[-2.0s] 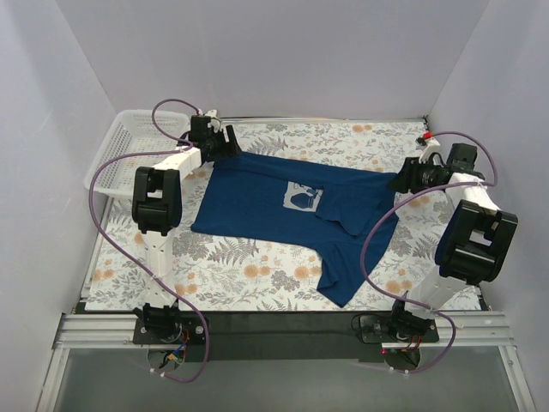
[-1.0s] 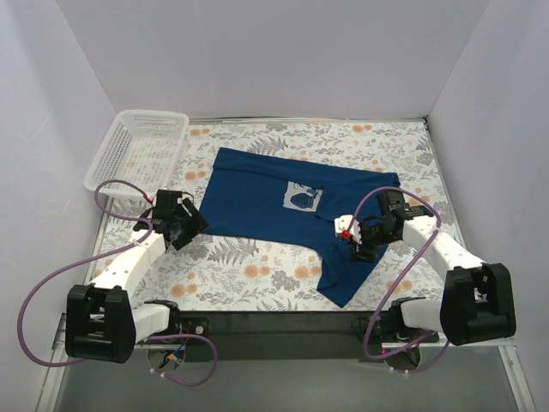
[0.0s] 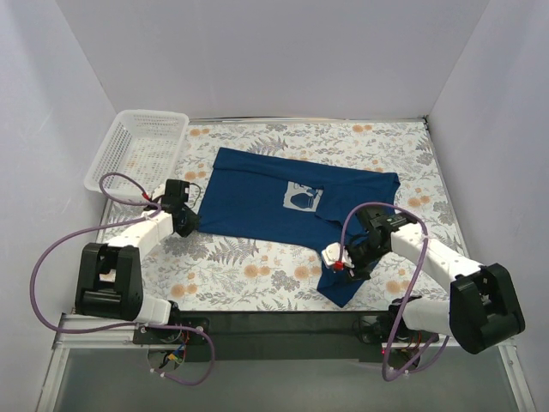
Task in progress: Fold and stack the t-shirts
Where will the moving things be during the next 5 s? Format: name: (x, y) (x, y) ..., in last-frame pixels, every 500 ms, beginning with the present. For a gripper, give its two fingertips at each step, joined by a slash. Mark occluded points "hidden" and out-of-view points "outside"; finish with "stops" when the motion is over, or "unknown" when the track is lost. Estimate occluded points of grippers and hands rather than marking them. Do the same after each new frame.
dark blue t-shirt: (303, 210) (303, 210) (303, 210) (303, 210) (303, 210) (302, 209) (301, 205) (299, 199) (299, 195) stops
robot's left gripper: (193, 228)/(195, 226) (194, 228)/(196, 225) (194, 228)/(197, 226) (195, 228)/(197, 226) (195, 228)/(197, 226) (195, 228)/(198, 226) (196, 220)/(198, 218) (193, 205)/(195, 202) (192, 196)/(194, 194) (197, 188)/(199, 186) (206, 177)/(208, 175)
robot's right gripper: (344, 282)/(337, 267) (348, 290)/(343, 281) (351, 311)/(343, 302) (345, 311)/(340, 304) (338, 290)/(337, 288) (355, 266)/(355, 264) (359, 240)/(360, 238) (365, 212)/(366, 211) (378, 198)/(379, 197) (379, 186)/(380, 185) (378, 179)/(380, 177)

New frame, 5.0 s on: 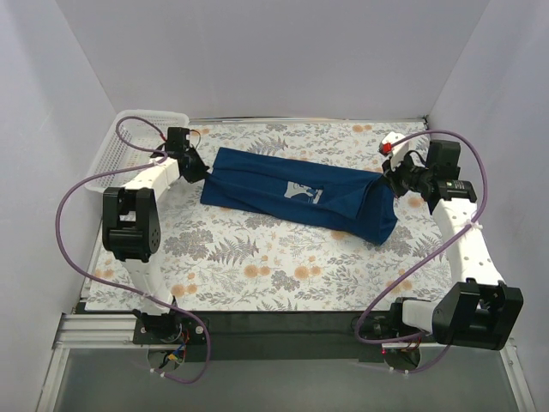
robot's left gripper: (206, 177)/(208, 175) (206, 188)/(208, 187) (199, 209)/(202, 208) (195, 205)/(197, 203) (195, 204)/(198, 202) (197, 193)/(200, 191) (201, 188)/(203, 186) (205, 183)/(207, 181) (211, 182)/(214, 180) (200, 219)/(203, 217) (193, 230)/(206, 217)
robot's right gripper: (378, 179)/(380, 177) (368, 188)/(368, 186) (363, 231)/(363, 229) (363, 233)/(364, 231) (363, 216)/(364, 214) (362, 196)/(363, 194) (365, 177)/(366, 175) (368, 170)/(370, 168) (369, 173)/(370, 172) (364, 203)/(365, 201) (362, 219)/(363, 218)

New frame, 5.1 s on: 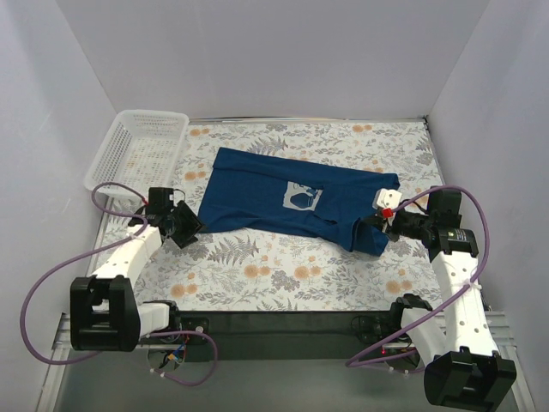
robot's left gripper: (197, 239)/(207, 228) (197, 246)/(205, 233) (195, 233)/(202, 223) (194, 216)/(196, 214) (189, 198)/(191, 196) (194, 194)/(196, 191) (199, 215)/(201, 213) (194, 227)/(203, 220) (192, 199)/(220, 217) (201, 217)/(210, 240) (195, 221)/(201, 237)
robot's right gripper: (363, 219)/(363, 218) (363, 223)/(364, 221) (363, 222)/(364, 221) (366, 222)/(367, 220) (375, 210)/(376, 208) (379, 203)/(380, 202) (376, 201)/(377, 200) (374, 205)/(375, 203) (372, 206)/(373, 205) stops

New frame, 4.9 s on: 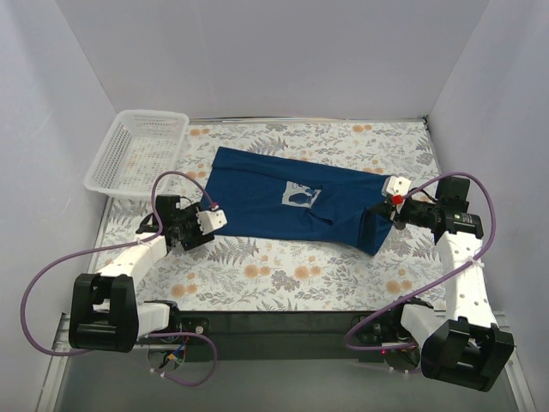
dark blue t-shirt: (294, 201) (294, 201) (295, 200) (295, 199) (296, 197) (297, 195) (298, 193) (299, 193) stops
robot's left gripper: (195, 220)/(201, 237) (197, 226)/(198, 229) (197, 226)/(200, 233) (198, 227)/(199, 230) (201, 204)/(202, 207) (205, 196)/(206, 198) (206, 185)/(207, 188) (208, 177)/(210, 180) (211, 177)/(212, 180) (211, 171)/(212, 174) (214, 168)/(215, 170)
robot's right gripper: (369, 208)/(369, 206) (371, 207)/(371, 206) (371, 207)/(372, 205) (373, 207)/(374, 205) (385, 191)/(386, 190) (387, 185)/(388, 184) (386, 183)/(387, 182) (384, 182)/(385, 181) (376, 171)/(377, 170) (361, 161)/(362, 160) (355, 152)/(356, 151)

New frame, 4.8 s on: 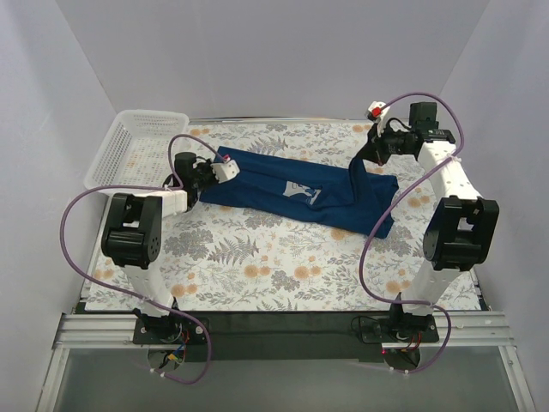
robot's left gripper: (213, 169)/(214, 172) (215, 168)/(216, 171) (215, 161)/(216, 164) (215, 158)/(216, 161) (210, 168)/(212, 170) (208, 185)/(210, 187) (211, 171)/(213, 173) (213, 158)/(214, 161) stops
robot's right gripper: (356, 155)/(357, 154) (349, 149)/(350, 148) (337, 147)/(338, 146) (343, 154)/(344, 153) (348, 177)/(348, 176) (344, 223)/(344, 221) (349, 195)/(350, 194) (345, 166)/(346, 165) (353, 164)/(354, 163) (356, 165)/(357, 164) (353, 160)/(354, 159)

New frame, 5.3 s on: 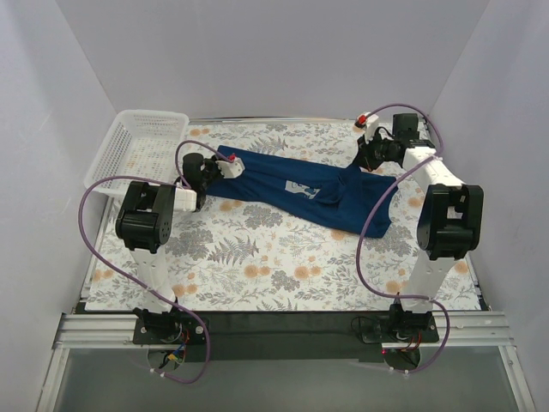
dark blue t-shirt: (305, 190) (304, 189) (294, 197) (294, 201) (295, 209) (296, 210) (299, 205) (299, 202) stops
robot's left gripper: (213, 158)/(215, 161) (203, 173)/(205, 175) (198, 203)/(200, 206) (193, 209)/(195, 212) (196, 221)/(198, 224) (200, 217)/(202, 220) (200, 198)/(202, 201) (204, 195)/(206, 197) stops
robot's right gripper: (353, 162)/(354, 161) (359, 170)/(360, 168) (367, 214)/(368, 212) (377, 228)/(378, 226) (371, 234)/(372, 232) (365, 209)/(366, 208) (363, 186)/(364, 184) (360, 178)/(360, 177) (358, 170)/(359, 168) (354, 164)/(355, 163) (350, 163)/(351, 162)

